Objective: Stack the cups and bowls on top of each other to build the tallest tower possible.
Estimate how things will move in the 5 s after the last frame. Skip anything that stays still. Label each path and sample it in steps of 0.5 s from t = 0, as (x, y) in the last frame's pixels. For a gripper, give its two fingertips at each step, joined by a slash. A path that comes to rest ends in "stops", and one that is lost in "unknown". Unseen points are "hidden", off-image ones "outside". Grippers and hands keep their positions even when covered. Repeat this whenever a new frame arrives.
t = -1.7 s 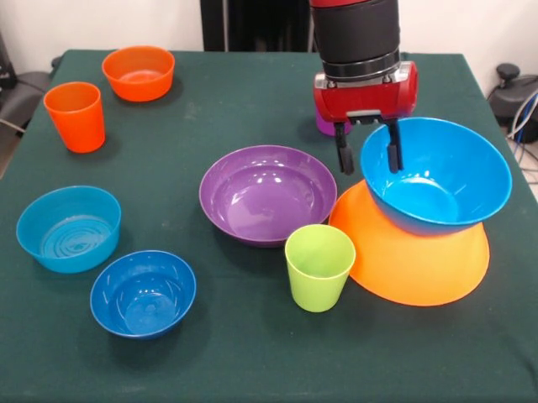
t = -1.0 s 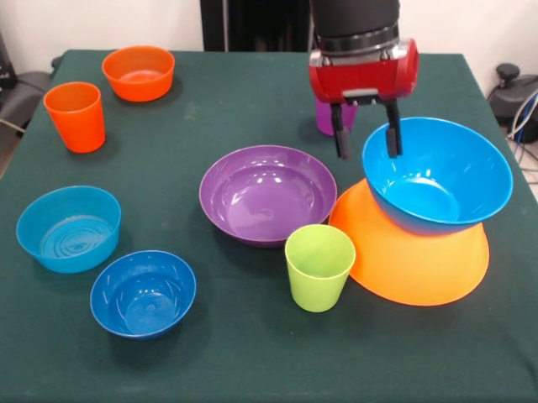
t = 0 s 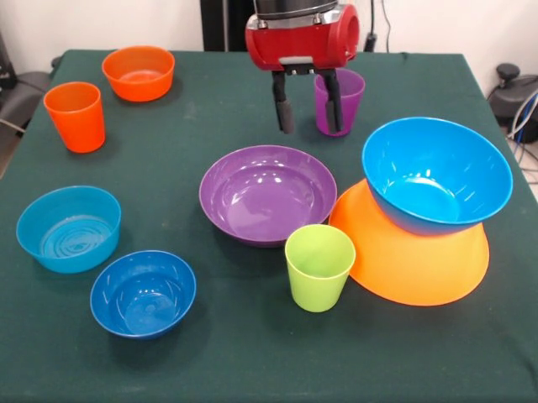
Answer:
wide purple bowl: (268, 196) (268, 196) (268, 196) (268, 196) (268, 196) (262, 189) (250, 178) (246, 174) stops
gripper: (332, 131)/(296, 130) (315, 132)/(280, 131) (278, 140)/(245, 138) (262, 154)/(232, 151) (273, 167)/(245, 165) (264, 166)/(238, 162) (242, 156)/(217, 151) (231, 162)/(206, 157) (230, 162)/(204, 159) (228, 160)/(201, 157) (213, 159)/(187, 155)

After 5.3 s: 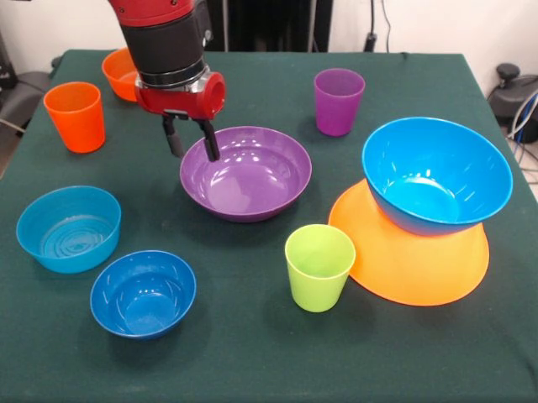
wide purple bowl: (245, 174) (245, 174) (237, 168) (228, 163) (228, 164) (224, 166) stops
gripper: (211, 159)/(185, 155) (218, 161)/(192, 157) (217, 168)/(191, 165) (215, 170)/(190, 167) (208, 169)/(182, 165) (189, 164)/(163, 160) (189, 164)/(162, 160) (189, 165)/(163, 161) (183, 164)/(157, 160) (177, 160)/(150, 156) (185, 165)/(159, 162)

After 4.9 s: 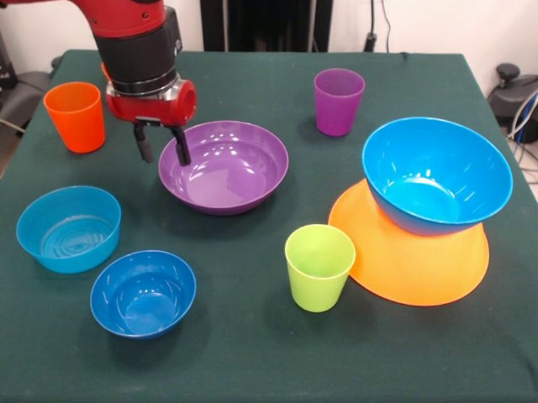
wide purple bowl: (224, 167) (226, 167) (235, 170) (238, 168) (240, 151) (261, 123) (314, 107) (349, 88) (364, 82) (406, 87) (455, 85)
gripper: (185, 165)/(159, 162) (195, 175)/(177, 173) (187, 175)/(186, 175) (188, 172)/(187, 172) (192, 135)/(192, 135) (216, 115)/(216, 115) (265, 103)/(265, 103) (289, 85)/(289, 85) (290, 81)/(290, 81) (341, 87)/(341, 87) (389, 84)/(389, 84)

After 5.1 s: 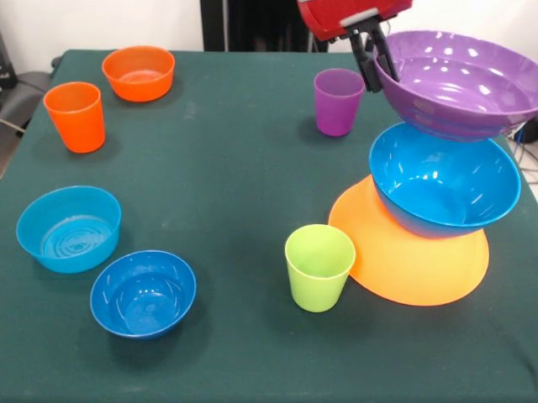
wide purple bowl: (465, 85) (441, 97) (429, 107) (444, 116) (458, 123) (456, 136) (450, 142) (444, 160) stops
gripper: (389, 84)/(389, 84) (368, 94)/(368, 94) (352, 103)/(352, 103) (371, 111)/(371, 111) (383, 117)/(383, 117) (381, 132)/(381, 132) (376, 138)/(376, 138) (394, 136)/(358, 141) stops

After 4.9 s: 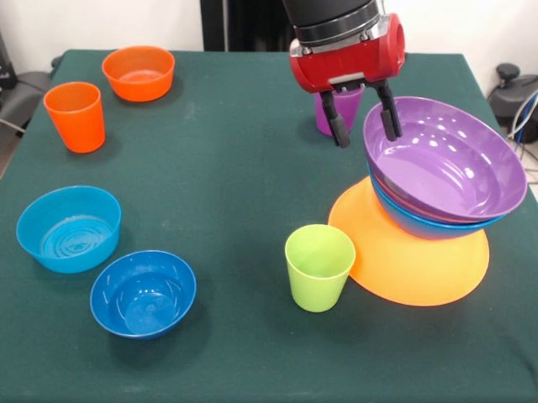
gripper: (392, 137)/(354, 143) (392, 140)/(355, 145) (373, 148)/(373, 148) (364, 153)/(364, 153) (363, 153)/(363, 153) (383, 151)/(349, 155) (384, 143)/(348, 148) (379, 124)/(341, 129) (374, 111)/(334, 117) (335, 87)/(297, 92) (244, 70)/(211, 71)

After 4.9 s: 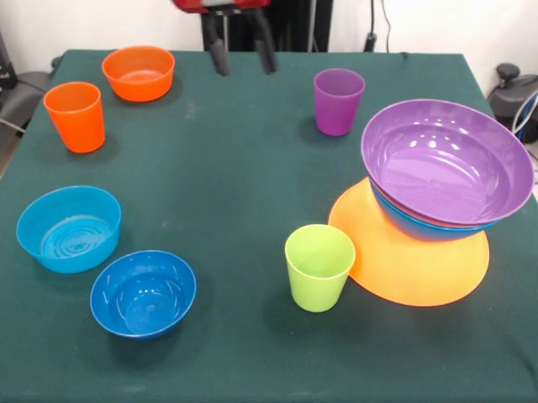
gripper: (265, 70)/(231, 71) (195, 81)/(165, 79) (162, 90)/(133, 87) (141, 77)/(113, 73) (133, 70)/(105, 65) (128, 81)/(100, 76) (131, 94)/(104, 89) (130, 100)/(102, 94) (125, 100)/(98, 94) (113, 98)/(86, 92) (105, 105)/(80, 99)

